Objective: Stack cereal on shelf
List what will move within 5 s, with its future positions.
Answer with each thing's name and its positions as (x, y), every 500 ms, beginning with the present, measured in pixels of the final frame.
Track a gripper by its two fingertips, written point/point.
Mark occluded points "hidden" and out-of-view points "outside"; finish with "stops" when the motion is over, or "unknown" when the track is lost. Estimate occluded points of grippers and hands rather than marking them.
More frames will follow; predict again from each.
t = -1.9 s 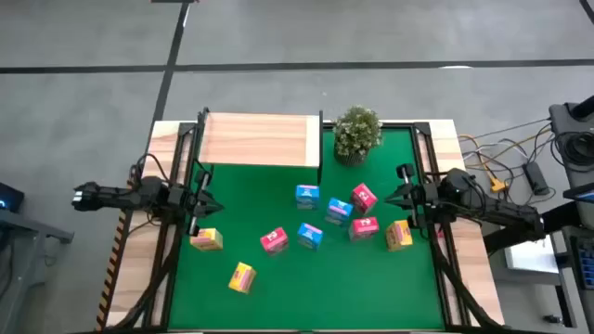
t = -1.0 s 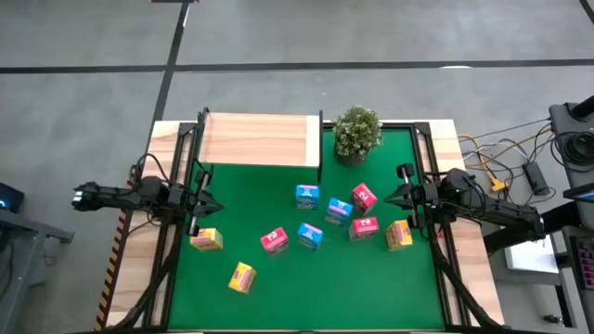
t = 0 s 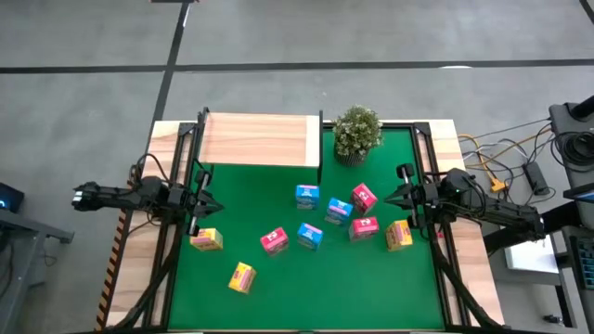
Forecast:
robot's left gripper: (222, 207)/(222, 207) (222, 207)/(222, 207) (209, 194)/(209, 194) (199, 171)/(199, 171) (214, 176)/(214, 176) (223, 177)/(223, 177) stops
robot's right gripper: (378, 202)/(378, 202) (378, 202)/(378, 202) (378, 192)/(378, 192) (380, 170)/(380, 170) (351, 158)/(351, 158) (333, 158)/(333, 158) (320, 185)/(320, 185) (332, 208)/(332, 208) (331, 208)/(331, 208) (337, 216)/(338, 203) (337, 215)/(341, 200)

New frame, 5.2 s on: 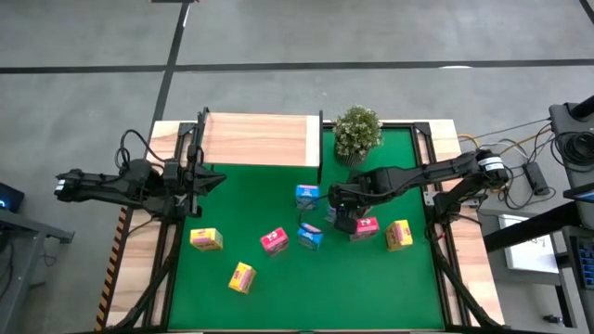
blue cereal box: (339, 212) (339, 212) (337, 211) (335, 210) (319, 189) (301, 163) (282, 138) (285, 136) (284, 136) stops
robot's right gripper: (337, 213)/(342, 199) (335, 214)/(340, 200) (335, 215)/(338, 206) (331, 212)/(333, 204) (331, 200)/(333, 191) (311, 165)/(313, 156) (281, 137)/(282, 127) (282, 132)/(283, 121) (280, 132)/(282, 121) (279, 134)/(281, 123) (273, 127)/(276, 116)

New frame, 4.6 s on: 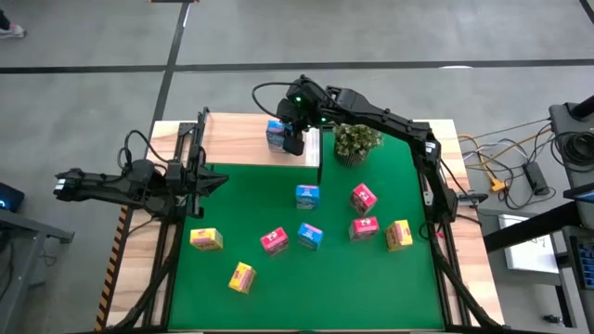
blue cereal box: (279, 136) (279, 136) (279, 136) (279, 136) (266, 128) (260, 122) (259, 122) (259, 122) (259, 121) (261, 116) (263, 116)
robot's right gripper: (278, 133)/(280, 122) (271, 124)/(275, 113) (288, 143)/(289, 141) (292, 145)/(292, 144) (273, 135)/(273, 135) (272, 123)/(272, 123) (272, 143)/(272, 143) (261, 141)/(261, 141) (258, 136)/(258, 136) (260, 129)/(260, 129) (261, 127)/(261, 127)

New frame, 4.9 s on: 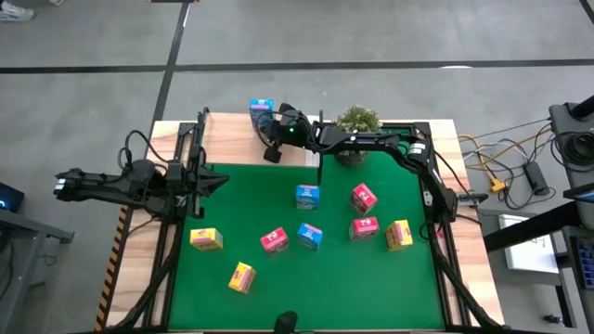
pink cereal box: (364, 228) (364, 228) (364, 228) (364, 228) (364, 228) (364, 228) (364, 228) (362, 228) (342, 227) (308, 184) (293, 142)
robot's right gripper: (261, 127)/(261, 127) (263, 137)/(263, 136) (288, 181)/(288, 181) (345, 214)/(345, 214) (353, 229)/(354, 219) (361, 233)/(363, 218) (364, 235)/(365, 221) (360, 233)/(361, 224) (346, 228)/(346, 219) (319, 187)/(320, 176) (299, 140)/(300, 131)

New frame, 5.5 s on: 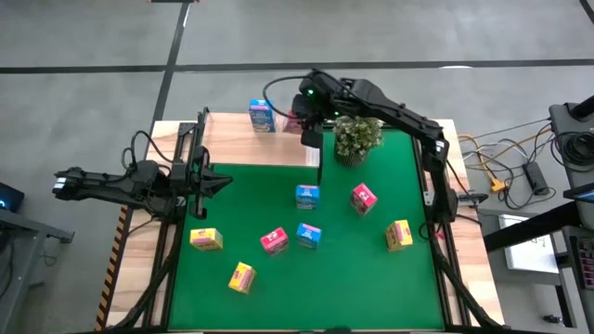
robot's left gripper: (232, 178)/(232, 178) (232, 178)/(232, 178) (232, 178)/(232, 178) (232, 178)/(232, 178) (232, 178)/(232, 178) (232, 178)/(232, 178) (232, 178)/(232, 178) (232, 178)/(232, 178) (238, 180)/(238, 180) (236, 195)/(236, 195) (208, 226)/(208, 226)
robot's right gripper: (298, 123)/(299, 115) (297, 127)/(299, 114) (298, 123)/(300, 108) (291, 148)/(291, 143) (294, 138)/(294, 138) (296, 130)/(296, 130) (293, 127)/(293, 127) (294, 126)/(294, 126) (296, 150)/(296, 150) (305, 177)/(305, 177) (309, 194)/(309, 194)

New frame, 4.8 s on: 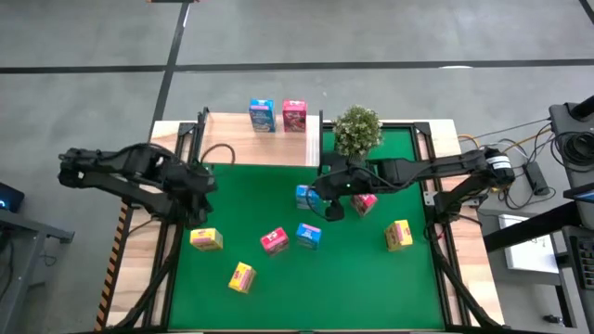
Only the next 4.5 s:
yellow cereal box: (206, 239) (206, 239) (206, 239) (206, 239) (206, 239) (209, 233) (223, 201) (237, 169) (238, 145) (229, 124)
robot's left gripper: (213, 212)/(213, 212) (203, 244)/(203, 245) (202, 228)/(203, 243) (206, 228)/(207, 245) (205, 231)/(206, 245) (205, 234)/(206, 244) (212, 217)/(212, 228) (238, 170)/(237, 181) (223, 122)/(223, 133) (222, 112)/(222, 122)
robot's right gripper: (308, 188)/(308, 188) (312, 199)/(312, 199) stops

